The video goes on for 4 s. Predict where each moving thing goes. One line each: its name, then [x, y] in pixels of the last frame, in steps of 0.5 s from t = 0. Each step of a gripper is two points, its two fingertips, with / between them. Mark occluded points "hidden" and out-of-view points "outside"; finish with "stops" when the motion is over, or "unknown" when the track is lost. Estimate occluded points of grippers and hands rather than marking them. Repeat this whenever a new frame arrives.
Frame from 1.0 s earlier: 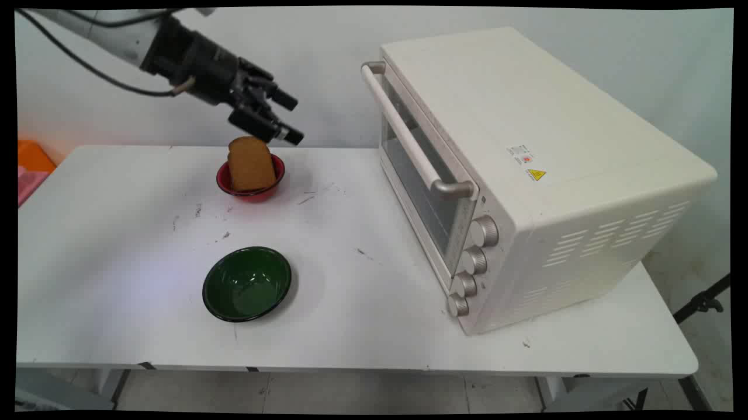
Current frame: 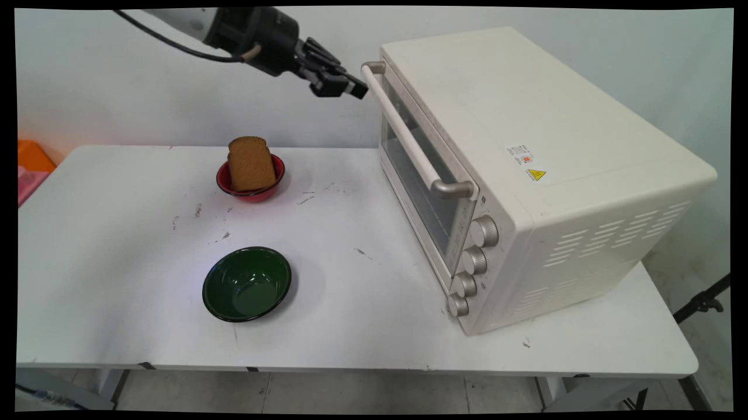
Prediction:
cream toaster oven door with glass and handle: [420, 168] [420, 168] [420, 168] [419, 169] [414, 170] [406, 173] [392, 177] [379, 185] [367, 195]
black robot gripper: [365, 92]/[348, 85] [389, 90]/[374, 85] [402, 95]/[386, 92] [403, 102]/[390, 100] [397, 110]/[385, 109] [383, 117]/[373, 117] [359, 132]/[349, 131] [338, 149]/[329, 147] [321, 167]/[312, 167]

